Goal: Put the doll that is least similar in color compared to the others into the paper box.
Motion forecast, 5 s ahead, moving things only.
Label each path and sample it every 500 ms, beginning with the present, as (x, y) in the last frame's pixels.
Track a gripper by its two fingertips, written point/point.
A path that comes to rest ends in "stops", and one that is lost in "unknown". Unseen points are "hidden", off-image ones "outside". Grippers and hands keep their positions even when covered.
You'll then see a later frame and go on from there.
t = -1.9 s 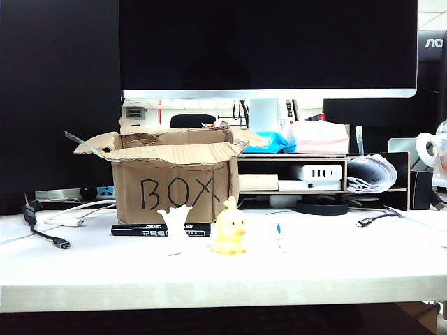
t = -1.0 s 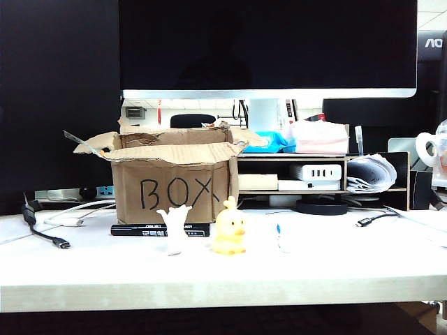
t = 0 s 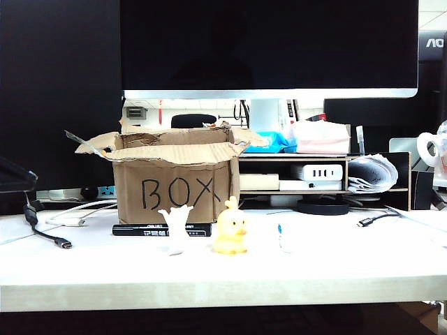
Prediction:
yellow duck doll: (230, 229) (230, 229) (230, 229) (230, 229) (230, 229) (230, 229) (230, 229) (231, 229) (232, 229) (234, 229) (219, 175)
robot's right gripper: outside outside outside (407, 15)/(408, 16) (274, 134)/(275, 134) (219, 177)/(258, 179) (208, 208)/(249, 202) (209, 244)/(249, 233) (207, 249)/(241, 238) (224, 245)/(242, 238) (229, 208)/(242, 205)

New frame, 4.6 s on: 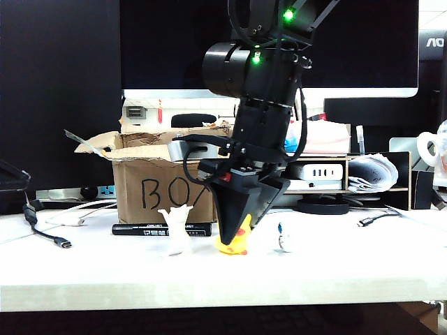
yellow duck doll: (234, 229) (215, 159) (195, 90) hidden hidden hidden hidden hidden hidden hidden hidden
robot's left gripper: (32, 183)/(32, 183) (32, 183)/(32, 183) (32, 183)/(32, 183) (32, 183)/(32, 183) (32, 183)/(32, 183) (32, 183)/(32, 183) (32, 183)/(32, 183) (12, 175)/(12, 175) outside outside outside
robot's right gripper: (225, 246)/(243, 238) (226, 187)/(240, 185) (183, 87)/(198, 89) (172, 99)/(188, 99) (167, 114)/(193, 114) (205, 53)/(205, 53) outside outside (374, 11)/(375, 12) (359, 40)/(360, 41) (358, 37)/(358, 37)

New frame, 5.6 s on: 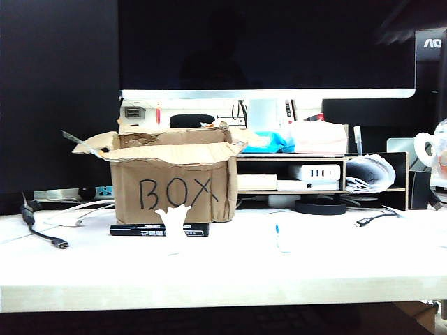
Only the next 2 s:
robot's right gripper: (389, 25)/(390, 25) outside outside outside outside

